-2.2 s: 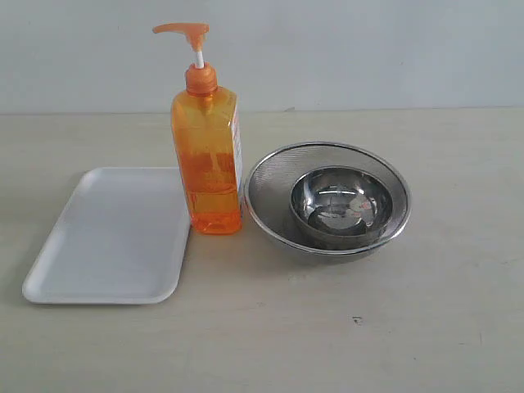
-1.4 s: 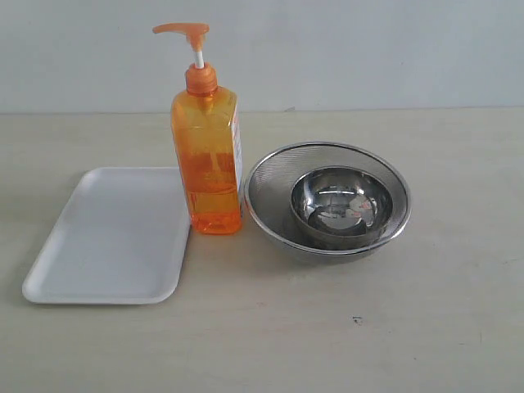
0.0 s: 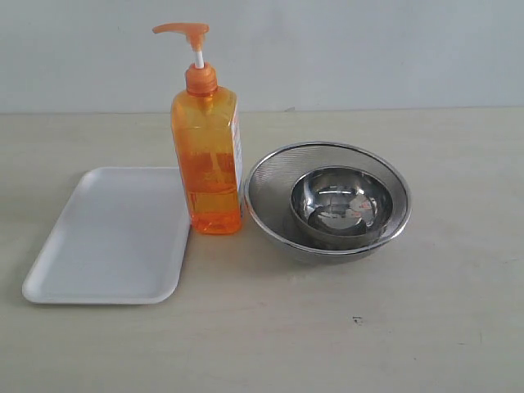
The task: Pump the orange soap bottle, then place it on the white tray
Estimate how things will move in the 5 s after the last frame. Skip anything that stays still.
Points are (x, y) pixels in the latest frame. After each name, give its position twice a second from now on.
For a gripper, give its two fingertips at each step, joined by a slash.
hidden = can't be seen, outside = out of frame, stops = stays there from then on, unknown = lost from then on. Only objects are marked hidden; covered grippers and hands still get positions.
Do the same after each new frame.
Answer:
robot's left gripper: outside outside outside/(16, 91) (57, 150)/(69, 152) (66, 147)/(95, 160) (81, 175)/(109, 198) (50, 180)/(84, 193) (79, 201)/(111, 216) (89, 178)/(127, 200) (134, 177)/(169, 195) (118, 165)/(176, 185)

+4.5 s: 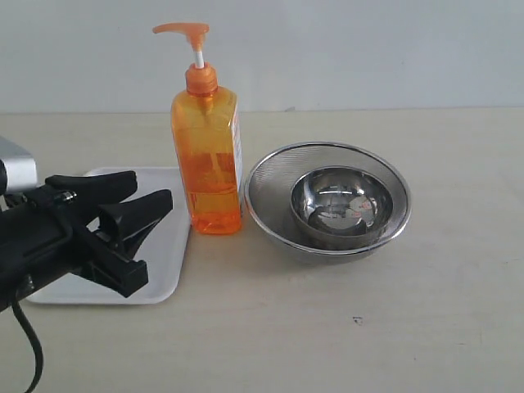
orange soap pump bottle: (207, 146) (207, 146) (207, 146) (207, 146) (207, 146) (210, 145) (210, 145) (210, 145) (217, 142) stops
robot's left gripper: (134, 177)/(169, 195) (118, 165)/(176, 185) (156, 170)/(210, 185) (177, 145)/(230, 158) (175, 141)/(239, 152) (180, 149)/(243, 159) (172, 132)/(237, 140) (184, 132)/(248, 142) (199, 137)/(260, 145) (195, 130)/(256, 138) (197, 126)/(259, 134)

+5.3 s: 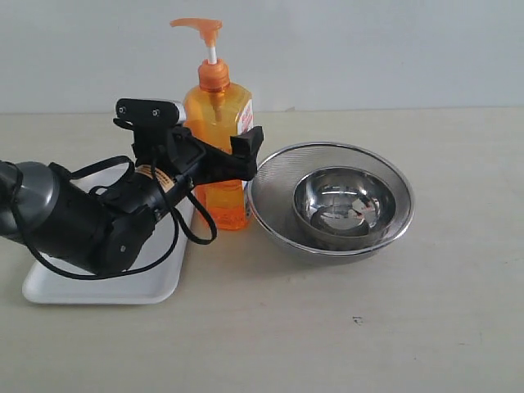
orange soap pump bottle: (219, 141) (219, 141) (220, 140) (222, 139) (220, 132) (210, 103) (222, 59) (319, 32) (422, 64) (462, 87) (476, 110)
robot's left gripper: (201, 124)/(262, 132) (202, 119)/(262, 128) (211, 116)/(255, 124) (211, 117)/(255, 125) (205, 113)/(250, 123) (191, 85)/(239, 95) (200, 13)/(256, 23) outside (412, 2)/(489, 12) (446, 42)/(518, 46) (483, 63)/outside

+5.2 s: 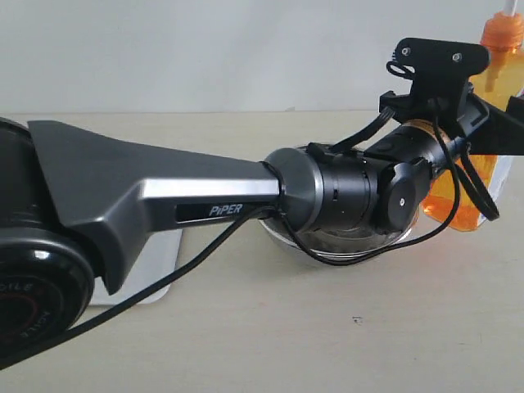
orange soap pump bottle: (481, 119) (469, 128) (458, 137) (452, 142) (448, 144) (449, 153) (453, 158) (454, 160) (451, 160) stops
metal mesh strainer: (334, 203) (326, 203) (318, 203) (314, 203) (310, 203) stops
small steel bowl: (348, 209) (341, 208) (334, 208) (330, 208) (327, 208) stops
robot's left gripper: (472, 80)/outside (457, 102)/(519, 118) (439, 101)/(500, 114) (426, 106)/(487, 115) (428, 107)/(489, 116) (432, 119)/(493, 129) (430, 111)/(510, 124) (451, 99)/outside (416, 112)/(498, 138) (408, 100)/(493, 127) (384, 112)/(475, 145)

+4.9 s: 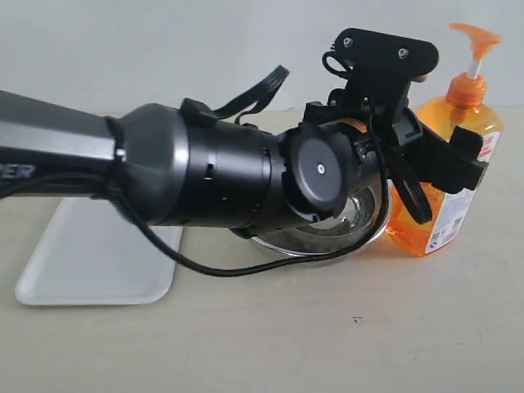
robot's left gripper: (384, 112)/(472, 142) (324, 156)/(414, 200) (216, 195)/(299, 240) (184, 202)/(265, 241) (169, 167)/(253, 202) (139, 148)/(144, 149) (12, 127)/(17, 126) outside outside outside outside

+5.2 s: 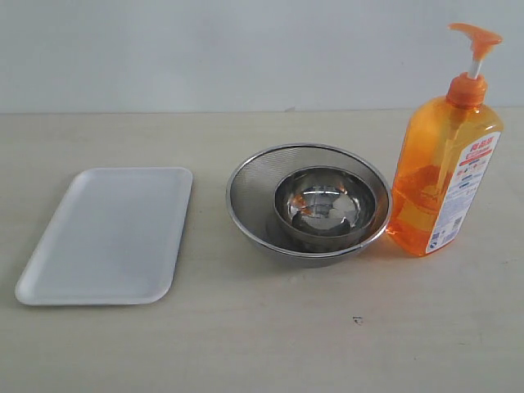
robot's right gripper: outside outside outside outside outside outside outside outside outside outside (498, 21)/outside

